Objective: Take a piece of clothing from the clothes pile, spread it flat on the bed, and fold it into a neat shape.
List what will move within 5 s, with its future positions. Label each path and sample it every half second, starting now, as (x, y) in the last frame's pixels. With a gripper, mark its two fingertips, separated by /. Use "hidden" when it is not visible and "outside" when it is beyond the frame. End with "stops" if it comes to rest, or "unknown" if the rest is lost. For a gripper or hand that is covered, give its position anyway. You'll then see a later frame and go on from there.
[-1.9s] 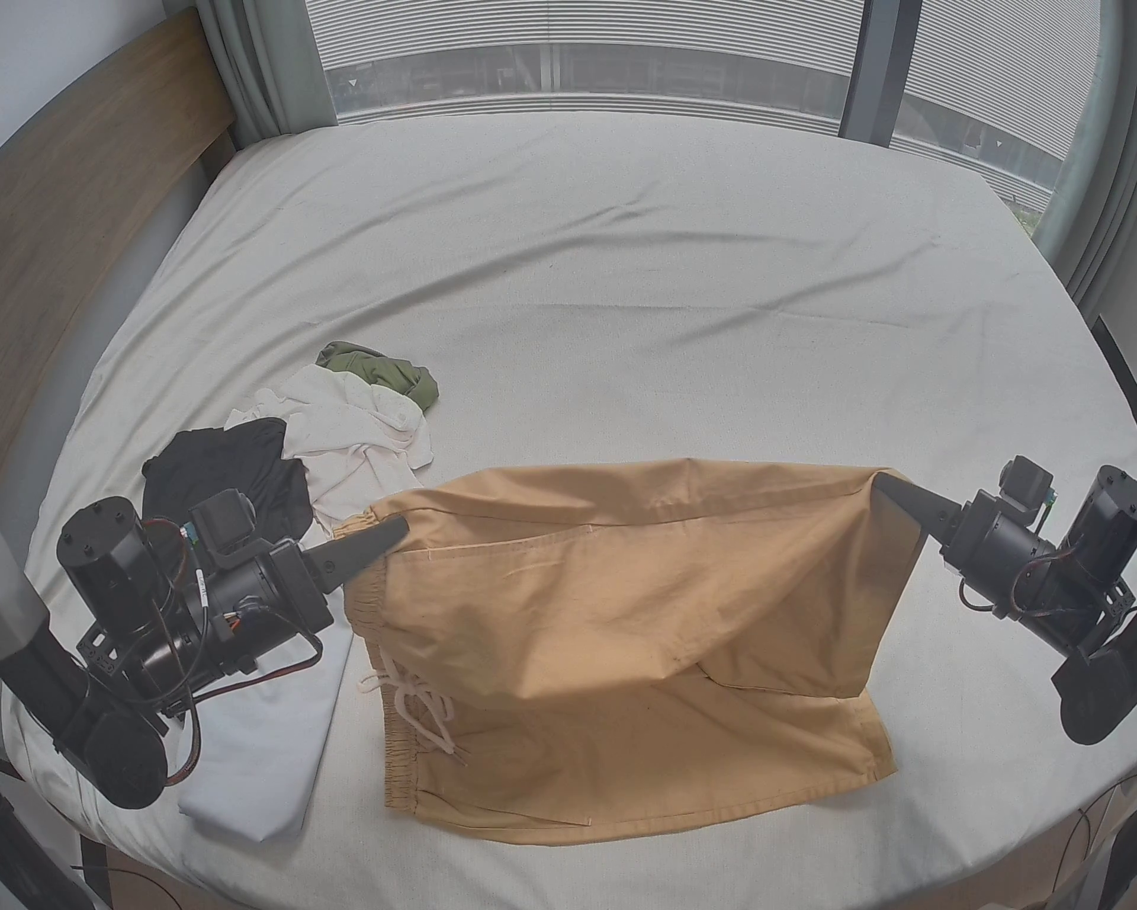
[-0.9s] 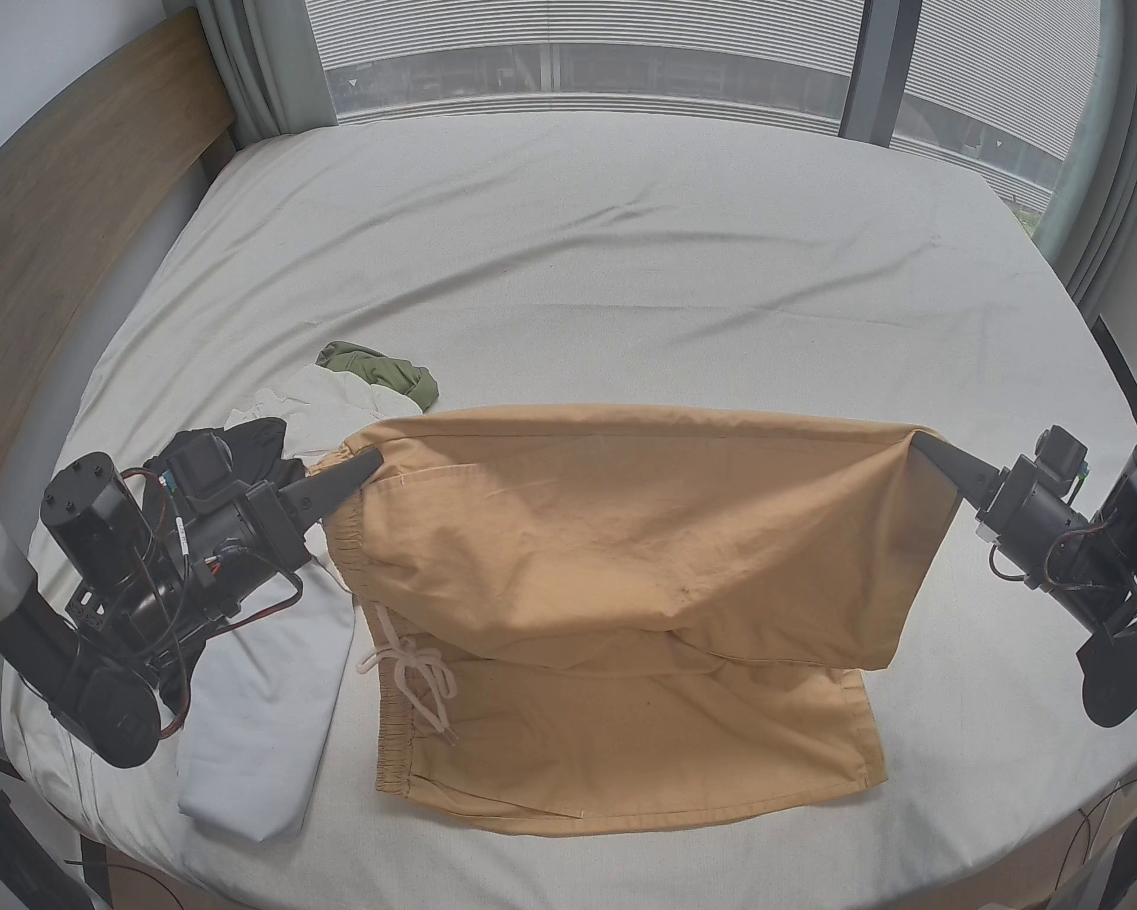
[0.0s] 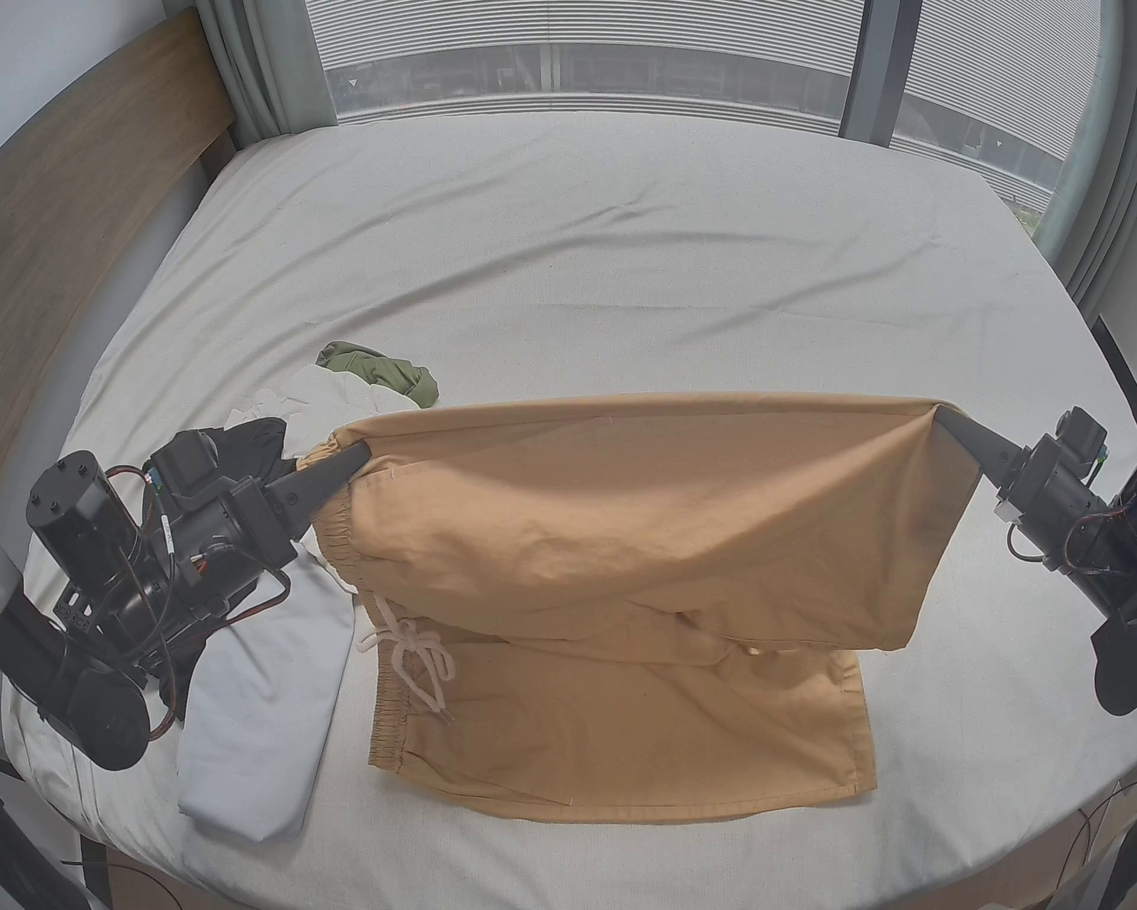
tan drawstring shorts: (634, 594) (631, 595) (633, 581) (629, 579) (627, 580) (627, 585) (628, 591) (630, 607) (631, 617) stops
robot's left gripper: (353, 448)/(355, 447) (342, 447)/(344, 447) (359, 431)/(361, 430) (370, 427)/(372, 426) (393, 412)/(396, 410) (410, 428)/(412, 427) (397, 429)/(407, 423) (375, 438)/(417, 413) (365, 502)/(405, 480) (347, 522)/(393, 520) (345, 520)/(392, 518)
robot's right gripper: (945, 405)/(945, 407) (944, 405)/(944, 406) (929, 387)/(929, 389) (900, 367)/(901, 369) (872, 357)/(872, 359) (847, 366)/(847, 367) (845, 363)/(845, 365) (845, 379)/(861, 414) (853, 539)/(885, 553) (852, 587)/(886, 597) (827, 621)/(863, 631)

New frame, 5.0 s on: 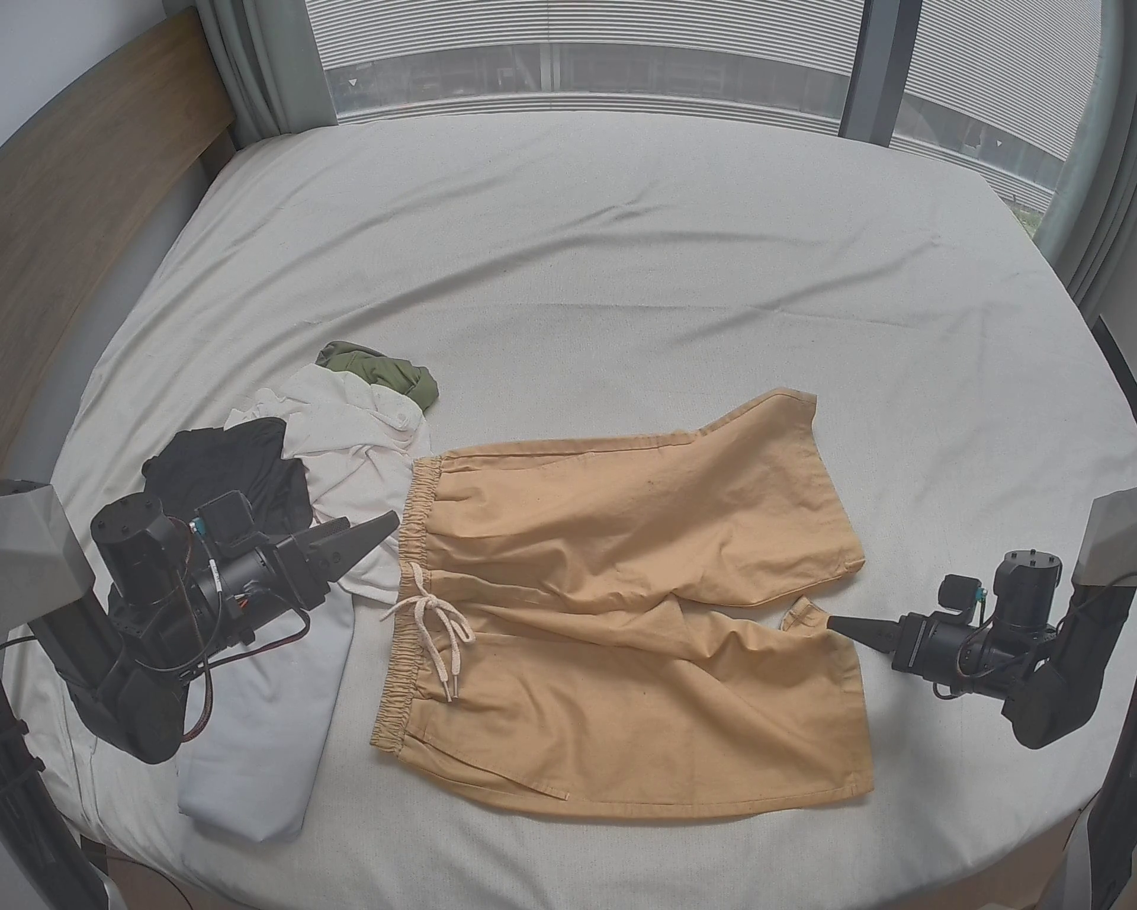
robot's left gripper: (345, 520)/(392, 518) (347, 520)/(393, 518) (350, 522)/(397, 521) (353, 523)/(400, 523) (355, 525)/(403, 524) (361, 544)/(410, 545) (366, 567)/(418, 575) (366, 628)/(416, 639) (357, 677)/(407, 687) (366, 736)/(419, 749) (379, 743)/(432, 755)
robot's right gripper: (827, 621)/(863, 631) (798, 630)/(823, 642) (805, 604)/(826, 620) (813, 579)/(833, 606) (837, 586)/(838, 588) (862, 575)/(863, 576) (863, 579)/(867, 584) (884, 539)/(905, 565) (901, 514)/(922, 540) stops

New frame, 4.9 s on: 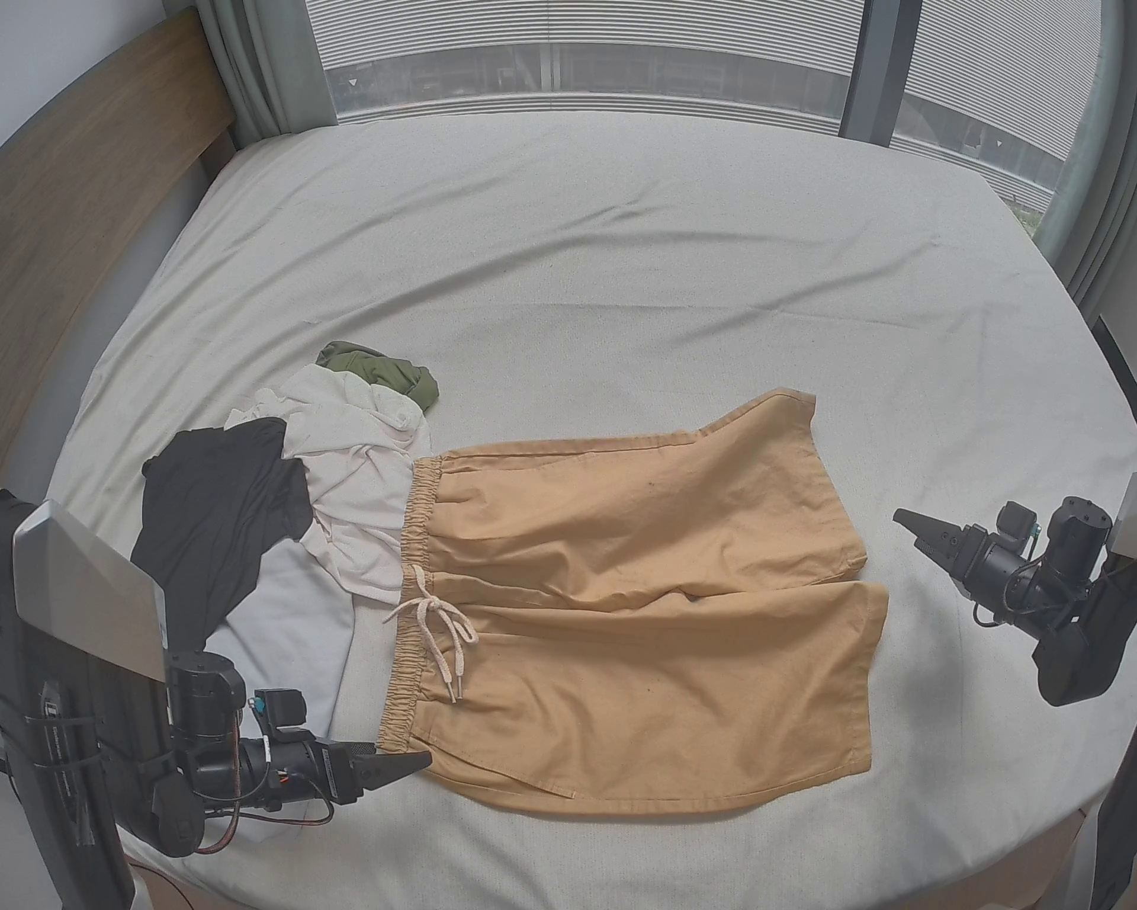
tan drawstring shorts: (636, 611) (636, 611) (638, 611) (638, 611) (638, 611) (638, 611) (639, 613) (640, 622) (640, 634) (636, 661) (631, 677)
robot's left gripper: (376, 746)/(429, 758) (394, 736)/(422, 742) (405, 737)/(410, 738) (410, 738)/(414, 739) (411, 738)/(415, 739) (412, 739)/(417, 740) (414, 739)/(418, 740) (410, 762)/(414, 764) (403, 782)/(407, 784) (387, 829)/(390, 831) (379, 832)/(383, 835)
robot's right gripper: (900, 511)/(920, 537) (897, 515)/(918, 541) (876, 592)/(910, 592) (865, 681)/(904, 664) (831, 759)/(872, 737) (821, 769)/(861, 745) (839, 756)/(842, 754) (850, 755)/(853, 754) (857, 773)/(859, 772) (860, 809)/(863, 807) (863, 802)/(865, 800)

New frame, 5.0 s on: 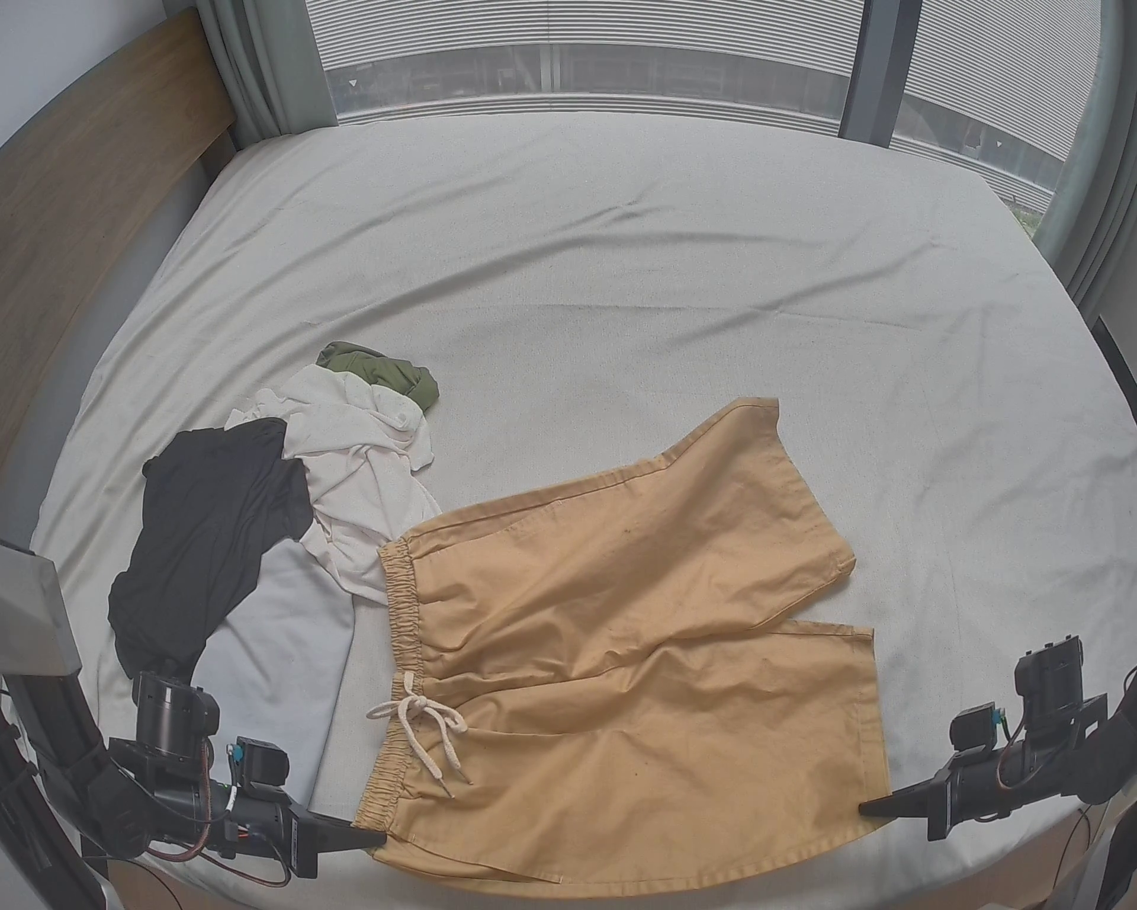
tan drawstring shorts: (631, 677) (616, 635) (627, 584) (630, 567) (630, 560) (631, 555) (631, 546) (629, 537) (624, 538) (618, 535) (611, 533)
robot's left gripper: (379, 832)/(383, 835) (384, 725)/(388, 727) (403, 660)/(407, 661) (397, 623)/(401, 623) (389, 586)/(393, 585) (388, 579)/(392, 578) (381, 554)/(385, 552) (381, 536)/(385, 533) (377, 534)/(382, 532) (372, 527)/(376, 524) (343, 523)/(391, 483)
robot's right gripper: (863, 802)/(865, 800) (880, 675)/(882, 674) (894, 531)/(895, 531) (890, 472)/(892, 472) (878, 423)/(879, 425) (858, 399)/(860, 401) (837, 391)/(839, 393) (828, 382)/(830, 383) (819, 384)/(821, 386) (816, 386)/(820, 388) (797, 380)/(841, 407)

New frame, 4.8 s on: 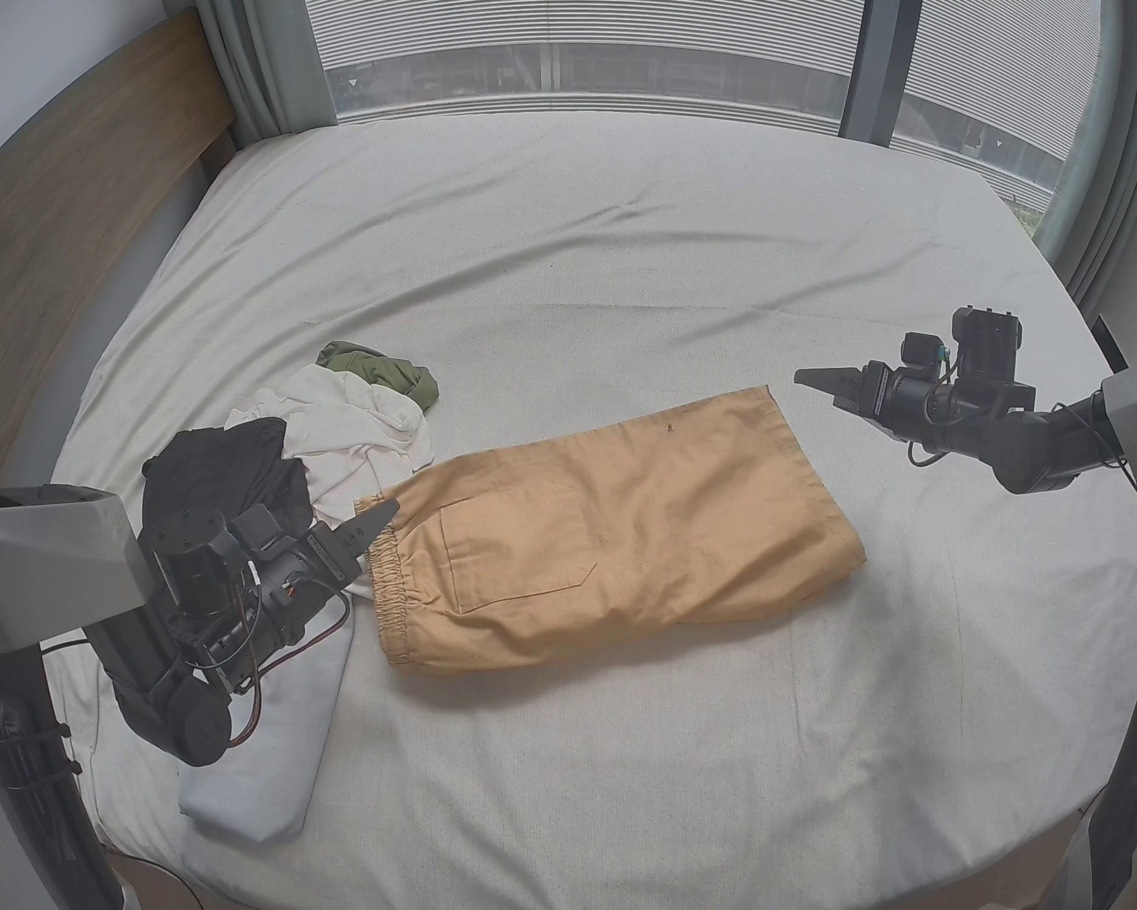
tan drawstring shorts: (611, 533) (611, 533) (611, 533) (611, 533) (611, 533) (611, 533) (611, 533) (611, 533) (616, 541) (630, 574) (645, 626)
robot's left gripper: (350, 532)/(394, 497) (351, 523)/(400, 485) (370, 555)/(429, 547) (345, 541)/(420, 570) (342, 538)/(416, 568) (333, 536)/(407, 564) (331, 533)/(405, 561) (331, 533)/(405, 561) (332, 537)/(404, 560) (335, 544)/(407, 567) (336, 546)/(408, 569)
robot's right gripper: (797, 372)/(839, 397) (810, 433)/(854, 460) (832, 519)/(869, 536) (832, 547)/(868, 566) (805, 580)/(844, 599) (786, 567)/(827, 587) (771, 542)/(807, 567) (766, 534)/(797, 560) (783, 567)/(785, 569) (807, 618)/(809, 619) (812, 717)/(815, 717)

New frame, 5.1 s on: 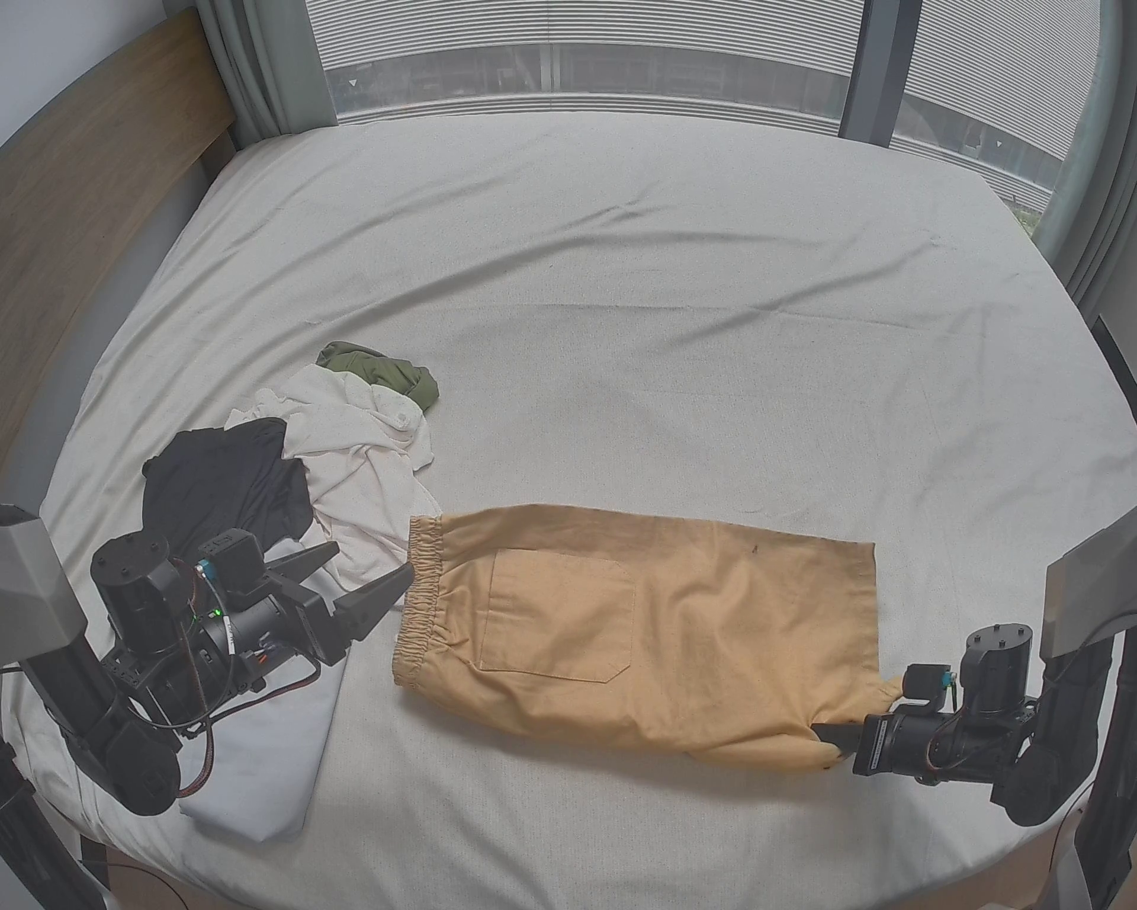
tan drawstring shorts: (648, 636) (664, 652) (691, 665) (704, 672) (716, 679) stops
robot's left gripper: (336, 546)/(408, 569) (338, 546)/(410, 569) (345, 556)/(417, 581) (364, 585)/(436, 613) (370, 594)/(442, 622) (375, 603)/(447, 630) (401, 638)/(470, 655) (439, 673)/(507, 685) (456, 702)/(522, 711) (490, 704)/(554, 707) (511, 697)/(572, 688)
robot's right gripper: (816, 727)/(819, 727) (846, 731)/(849, 731) (880, 730)/(883, 730) (909, 736)/(912, 737) (908, 704)/(947, 711) (958, 606)/(1000, 620) (908, 543)/(947, 541) (891, 531)/(931, 528) (888, 534)/(928, 531) stops

